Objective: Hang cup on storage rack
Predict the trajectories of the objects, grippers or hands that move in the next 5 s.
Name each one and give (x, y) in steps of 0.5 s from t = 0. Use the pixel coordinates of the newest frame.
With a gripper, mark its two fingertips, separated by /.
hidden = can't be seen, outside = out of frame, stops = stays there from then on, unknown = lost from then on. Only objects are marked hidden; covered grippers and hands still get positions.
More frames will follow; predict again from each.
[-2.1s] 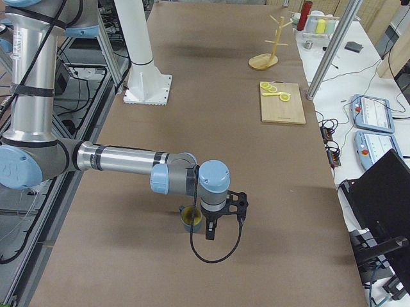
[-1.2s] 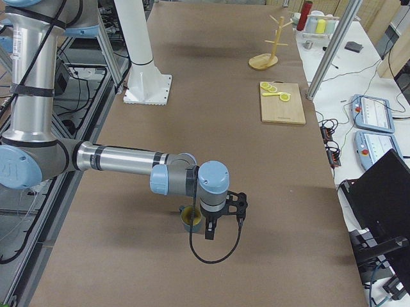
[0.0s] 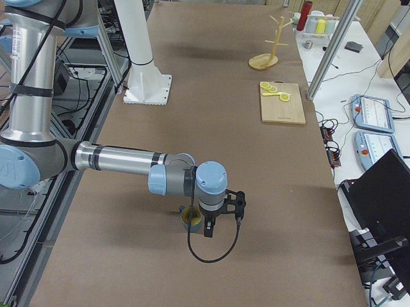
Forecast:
dark teal cup with yellow interior: (192, 219) (192, 219) (192, 219) (192, 219) (192, 219) (192, 219) (192, 219) (193, 218) (201, 210) (215, 172) (220, 137)
robot's right gripper: (213, 208)/(210, 231) (214, 209)/(213, 233) (205, 216)/(203, 240) (193, 223)/(191, 247) (194, 218)/(192, 241) (193, 216)/(192, 238) (191, 218)/(191, 236) (191, 225)/(191, 231) (200, 219)/(200, 220) (219, 179)/(219, 180) (222, 129)/(222, 130)

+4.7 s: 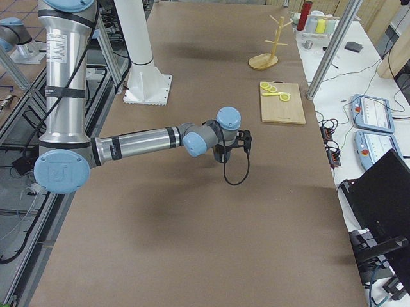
dark teal cup with yellow interior: (222, 152) (219, 126) (217, 100) (216, 86) (214, 84) stops
robot's left gripper: outside outside outside outside outside outside outside outside/(232, 1) (244, 10)/(236, 11) (241, 26)/(231, 27) (228, 48)/(218, 49)
robot's right gripper: (222, 157)/(222, 158) (220, 112)/(220, 112) (214, 92)/(214, 92) (215, 88)/(215, 88) (213, 86)/(213, 87) (210, 85)/(210, 86) (210, 80)/(209, 86) (217, 81)/(215, 93) (227, 96)/(226, 109) (232, 108)/(233, 121) (237, 115)/(239, 128)

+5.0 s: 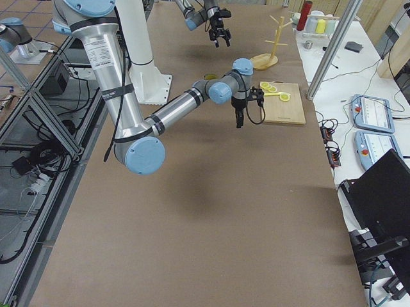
dark teal cup with yellow interior: (211, 84) (211, 84) (211, 84) (211, 84) (212, 84) (212, 80) (213, 76) (229, 65) (246, 54) (259, 48) (271, 42)
robot's left gripper: (229, 47)/(219, 48) (215, 63)/(204, 64) (212, 71)/(201, 74) (212, 76)/(202, 79) (210, 79)/(205, 80) (208, 79)/(205, 79) (209, 72)/(207, 72) (222, 63)/(221, 62) (243, 50)/(242, 49) (259, 44)/(259, 43) (265, 39)/(266, 37)
robot's right gripper: (237, 115)/(239, 128) (246, 135)/(250, 150) (247, 148)/(252, 165) (245, 150)/(250, 167) (244, 150)/(249, 167) (244, 150)/(249, 167) (243, 155)/(247, 172) (236, 165)/(239, 184) stops

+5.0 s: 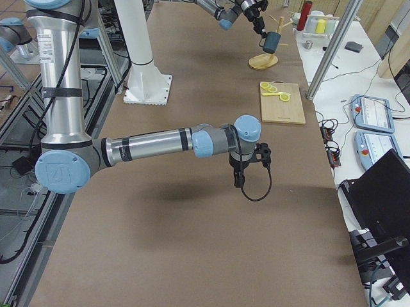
dark teal cup with yellow interior: (271, 42) (276, 36) (278, 33) (280, 31) (282, 28) (281, 29) (280, 30) (279, 31) stops
robot's left gripper: (265, 39)/(265, 38) (268, 33)/(270, 31) (273, 29)/(275, 26) (274, 27)/(277, 24) (275, 26)/(277, 23) (274, 26)/(277, 23) (272, 27)/(275, 24) (272, 27)/(274, 25) (271, 28)/(273, 25) (265, 32)/(274, 21) (253, 29)/(262, 17)

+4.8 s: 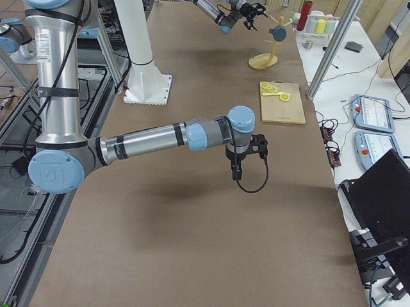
robot's left gripper: (258, 31)/(267, 19) (245, 28)/(252, 16) (242, 26)/(244, 17) (246, 18)/(243, 15) (249, 9)/(245, 12) (255, 0)/(252, 6) outside/(253, 2) outside/(248, 1) (242, 1)/(241, 5) (236, 2)/(235, 7) (231, 0)/(230, 6)
robot's right gripper: (232, 158)/(235, 178) (234, 158)/(236, 178) (235, 159)/(238, 179) (236, 159)/(239, 178) (237, 159)/(240, 178) (238, 159)/(241, 178) (238, 158)/(241, 178) (238, 159)/(241, 179) (236, 162)/(239, 182) (235, 165)/(238, 185) (234, 167)/(236, 187)

